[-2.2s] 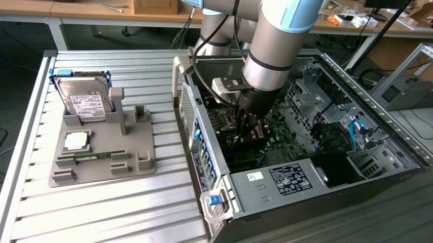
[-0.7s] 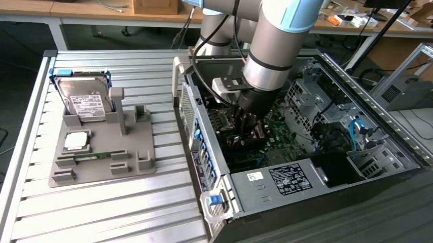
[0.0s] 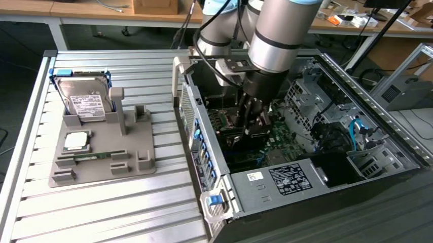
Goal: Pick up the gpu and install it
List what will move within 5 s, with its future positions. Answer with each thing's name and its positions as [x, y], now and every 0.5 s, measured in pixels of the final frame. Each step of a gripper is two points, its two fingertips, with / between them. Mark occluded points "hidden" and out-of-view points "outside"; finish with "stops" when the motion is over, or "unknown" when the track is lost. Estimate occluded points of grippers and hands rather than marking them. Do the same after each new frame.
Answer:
black robot gripper: [248, 134]/[246, 124] [248, 129]/[246, 119] [250, 126]/[248, 116] [255, 126]/[253, 116] [260, 125]/[258, 116] [266, 125]/[263, 115] [268, 125]/[266, 116] [270, 125]/[268, 117] [272, 124]/[270, 119] [274, 124]/[272, 120] [270, 125]/[268, 121]

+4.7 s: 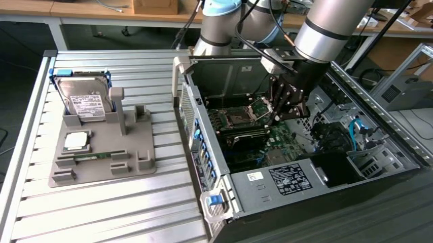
black robot gripper: [275, 124]/[273, 120] [267, 125]/[266, 121] [260, 127]/[258, 123] [252, 128]/[251, 124] [245, 129]/[244, 126] [243, 131]/[242, 127] [240, 132]/[239, 129] [237, 133]/[236, 130] [235, 134]/[234, 131] stops

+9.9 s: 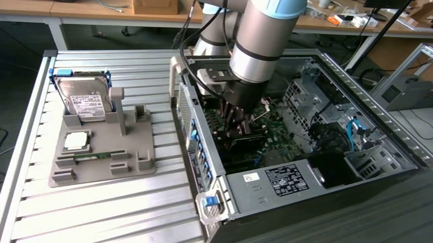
black robot gripper: [228, 139]/[227, 136] [230, 139]/[229, 135] [232, 138]/[232, 135] [234, 138]/[234, 135] [237, 137]/[236, 134] [239, 135]/[238, 131] [241, 132]/[240, 129] [243, 130]/[242, 127] [239, 130]/[238, 127] [231, 133]/[230, 130] [227, 136]/[226, 132]

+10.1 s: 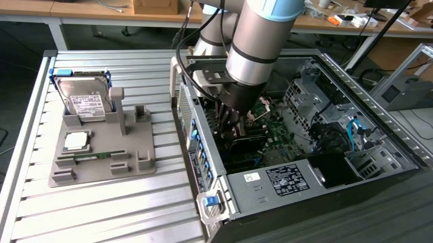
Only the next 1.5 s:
black robot gripper: [223, 141]/[223, 138] [225, 138]/[224, 135] [234, 135]/[233, 132] [253, 132]/[252, 128]

